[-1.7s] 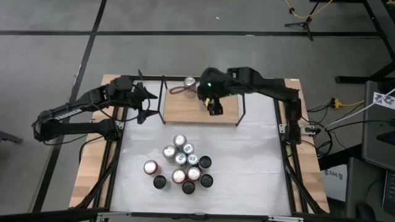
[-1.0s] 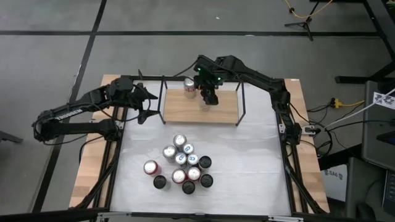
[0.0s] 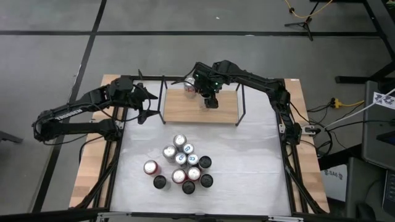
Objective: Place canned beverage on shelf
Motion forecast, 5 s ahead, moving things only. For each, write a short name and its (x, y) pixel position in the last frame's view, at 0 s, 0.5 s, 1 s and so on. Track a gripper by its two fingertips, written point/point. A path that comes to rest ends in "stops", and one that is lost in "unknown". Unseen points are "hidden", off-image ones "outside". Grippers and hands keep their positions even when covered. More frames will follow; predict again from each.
robot's right gripper: (207, 103)/(207, 89) (206, 102)/(207, 89) (206, 100)/(207, 91) (209, 100)/(211, 91) (209, 98)/(211, 88) (208, 98)/(210, 88) (208, 98)/(211, 87) (210, 100)/(213, 88) (216, 98)/(219, 85) (219, 109)/(222, 95) (216, 142)/(214, 126)

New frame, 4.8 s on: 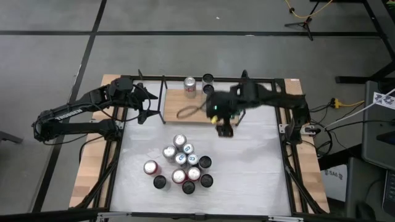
robot's right gripper: (216, 129)/(216, 114) (214, 161)/(208, 144) (210, 181)/(202, 163) (208, 191)/(200, 176) (211, 190)/(202, 176) (212, 188)/(203, 175) (212, 188)/(203, 176) (211, 187)/(204, 177) (211, 187)/(204, 177) (212, 188)/(204, 177) (215, 185)/(207, 174)

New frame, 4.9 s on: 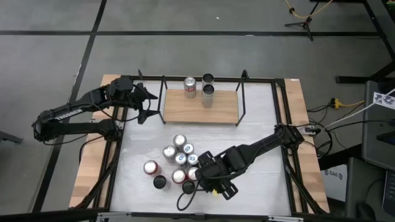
tall silver can with black lid: hidden hidden (215, 157) (216, 159) (215, 152) (212, 128) (210, 112) (209, 108) stops
tall silver and red can with black lid: (205, 163) (205, 161) (204, 158) (202, 152) (200, 149) stops
robot's right gripper: (215, 185)/(207, 174) (217, 182)/(210, 170) (221, 168)/(215, 155) (221, 160)/(216, 148) (221, 158)/(216, 145) (215, 130)/(213, 118) (214, 111)/(213, 100) (209, 113)/(209, 102) stops

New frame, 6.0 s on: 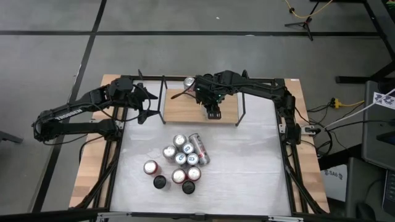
robot's right gripper: (209, 110)/(209, 100) (209, 110)/(209, 100) (209, 110)/(209, 100) (209, 110)/(209, 100) (209, 110)/(209, 100) (210, 113)/(210, 100) (210, 113)/(210, 99) (216, 112)/(215, 97) (221, 112)/(222, 97) (230, 133)/(235, 118) (211, 151)/(216, 137)

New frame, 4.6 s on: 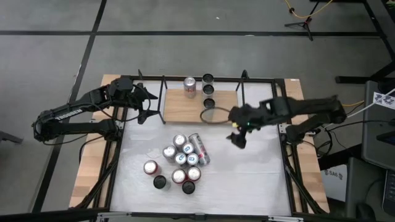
tall silver and red can with black lid: (199, 149) (199, 149) (199, 149) (199, 149) (199, 148) (200, 147) (201, 145) (202, 142) (204, 138) (203, 134) (196, 128)
robot's left gripper: (158, 99)/(160, 112) (158, 99)/(160, 112) (158, 99)/(160, 112) (158, 99)/(160, 112) (158, 99)/(160, 112) (158, 99)/(160, 112) (158, 99)/(160, 112) (159, 99)/(160, 112) (159, 99)/(161, 112) (163, 92)/(165, 103) (165, 92)/(165, 103)
robot's right gripper: (227, 138)/(232, 124) (210, 151)/(216, 138) (209, 158)/(218, 148) (204, 159)/(213, 149) (201, 158)/(211, 148) (202, 158)/(212, 148) (204, 155)/(213, 145) (206, 154)/(214, 146) (209, 150)/(215, 143) (209, 147)/(215, 140) (204, 143)/(210, 135)

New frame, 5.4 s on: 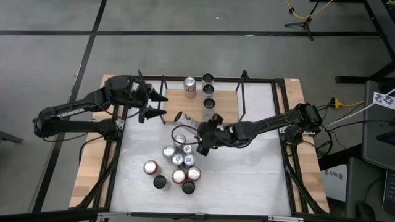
tall silver and red can with black lid: (191, 123) (189, 123) (187, 123) (186, 124) (187, 123) (188, 121) (187, 122) (184, 122) (183, 119) (182, 116) (183, 112)
robot's left gripper: (169, 101)/(167, 112) (174, 108)/(172, 120) (174, 111)/(172, 123) (174, 111)/(173, 123) (174, 111)/(173, 123) (174, 111)/(173, 123) (174, 109)/(173, 121) (174, 109)/(173, 121) (174, 109)/(174, 121) (176, 107)/(175, 119) (178, 104)/(178, 116)
robot's right gripper: (195, 135)/(200, 126) (195, 130)/(199, 120) (192, 130)/(196, 119) (192, 132)/(196, 122) (193, 133)/(196, 123) (192, 132)/(196, 122) (190, 132)/(195, 122) (190, 131)/(194, 121) (188, 128)/(192, 117) (187, 127)/(191, 116) (187, 118)/(193, 109)

